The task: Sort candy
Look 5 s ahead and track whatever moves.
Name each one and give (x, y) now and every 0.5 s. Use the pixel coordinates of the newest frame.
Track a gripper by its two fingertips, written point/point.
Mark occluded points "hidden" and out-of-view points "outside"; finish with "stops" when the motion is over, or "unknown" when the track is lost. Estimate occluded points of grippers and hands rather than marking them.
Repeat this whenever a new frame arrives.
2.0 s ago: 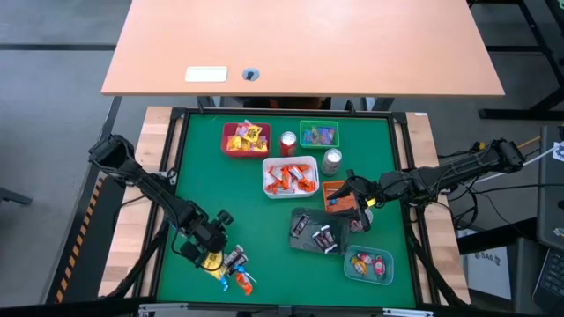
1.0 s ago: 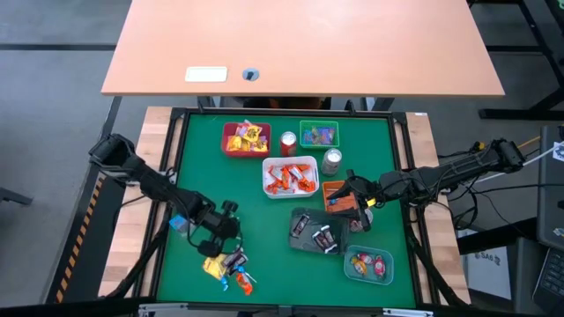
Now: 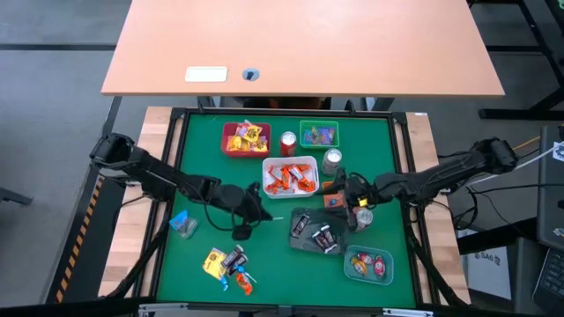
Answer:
blue lollipop: (273, 218) (278, 211) (283, 204) (286, 200) (286, 200) (286, 201) (286, 201) (299, 189) (329, 197) (335, 201) (335, 201)
robot's left gripper: (272, 220)/(272, 220) (284, 202)/(284, 202) (286, 199)/(286, 199) (286, 197)/(286, 197) (286, 198)/(286, 198) (286, 198)/(286, 198) (286, 198)/(286, 198) (287, 192)/(286, 200) (284, 195)/(284, 204) (283, 197)/(283, 205) (268, 226)/(266, 234)
robot's right gripper: (318, 209)/(315, 194) (298, 210)/(298, 194) (294, 204)/(295, 188) (291, 203)/(292, 187) (289, 201)/(290, 186) (285, 196)/(285, 194) (285, 195)/(285, 195) (292, 186)/(292, 186) (330, 182)/(330, 181) (340, 191)/(340, 191) (342, 196)/(343, 191)

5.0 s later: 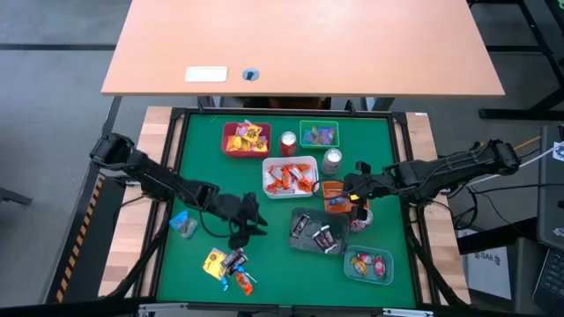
blue lollipop: (224, 282) (224, 282) (224, 282) hidden hidden (231, 284) (232, 284) (245, 285) (277, 247) (307, 217) (331, 202)
robot's left gripper: (268, 226)/(266, 234) (246, 246)/(245, 254) (226, 278)/(221, 286) (228, 276)/(223, 283) (228, 279)/(222, 287) (230, 280)/(225, 287) (230, 283)/(228, 287) (245, 287)/(243, 291) (280, 249)/(278, 253) (308, 210)/(308, 215) (334, 200)/(334, 204)
robot's right gripper: (342, 196)/(343, 191) (341, 199)/(343, 189) (341, 199)/(343, 188) (341, 198)/(343, 188) (341, 198)/(343, 188) (341, 198)/(343, 189) (341, 199)/(342, 188) (334, 198)/(336, 188) (330, 205)/(331, 195) (323, 203)/(324, 192) (325, 192)/(324, 180)

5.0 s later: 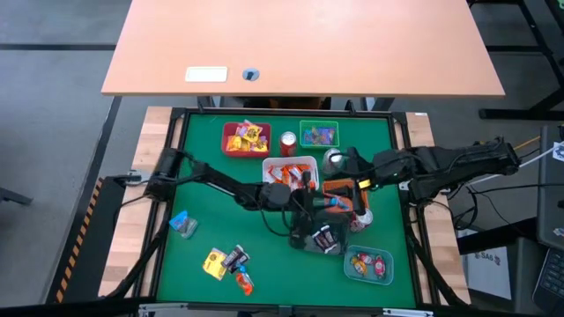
blue lollipop: (331, 202) (341, 197) (345, 196) (346, 199) stops
robot's left gripper: (334, 200)/(334, 204) (346, 189)/(347, 194) (349, 189)/(349, 195) (348, 189)/(350, 199) (350, 190)/(351, 201) (325, 189)/(324, 200) (268, 201)/(268, 212) (221, 219)/(222, 229) (196, 225)/(199, 234) (184, 224)/(188, 231) (185, 226)/(189, 231)
robot's right gripper: (325, 192)/(324, 180) (325, 190)/(325, 178) (326, 190)/(326, 178) (326, 190)/(326, 178) (326, 190)/(326, 178) (326, 190)/(326, 178) (328, 190)/(328, 178) (345, 183)/(345, 172) (336, 191)/(337, 180) stops

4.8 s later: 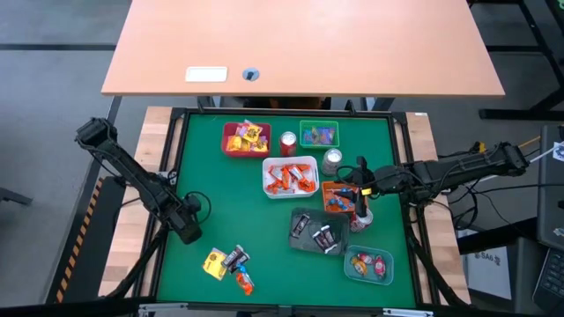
blue and clear candy bag: hidden hidden hidden (249, 194) (266, 152) (305, 134) (317, 124) (313, 124) (310, 128) stops
robot's left gripper: (185, 225)/(190, 232) (188, 227)/(189, 228) (215, 233)/(215, 233) (256, 195)/(256, 195) (271, 153)/(271, 153) (313, 131)/(313, 131) (323, 125)/(323, 125) (317, 121)/(320, 125) (313, 125)/(317, 129) (321, 132)/(323, 137) (293, 164)/(293, 171)

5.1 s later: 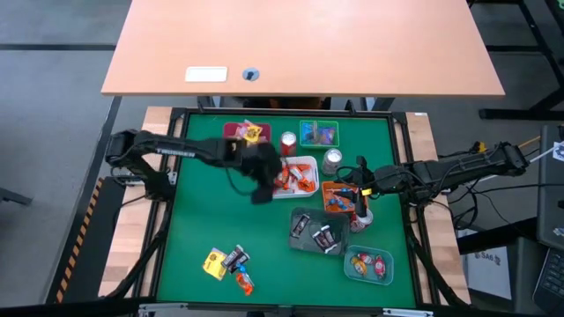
robot's left gripper: (280, 179)/(280, 185) (253, 229)/(254, 237) (239, 252)/(241, 259) (233, 252)/(237, 258) (233, 254)/(236, 260) (236, 244)/(240, 249) (243, 234)/(246, 240) (240, 232)/(243, 238) (238, 234)/(242, 242) (240, 236)/(243, 242) (252, 241)/(253, 244)

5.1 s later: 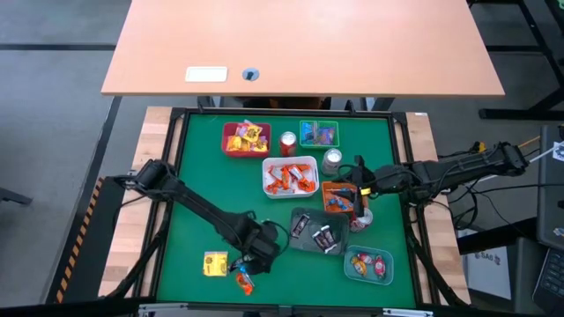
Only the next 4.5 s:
robot's left gripper: (259, 242)/(259, 245) (261, 238)/(262, 242) (250, 240)/(253, 249) (252, 239)/(254, 244) (259, 242)/(260, 245) (268, 243)/(268, 245) (293, 235)/(293, 237) (310, 221)/(311, 228) (285, 232)/(284, 241) (241, 252)/(241, 262)

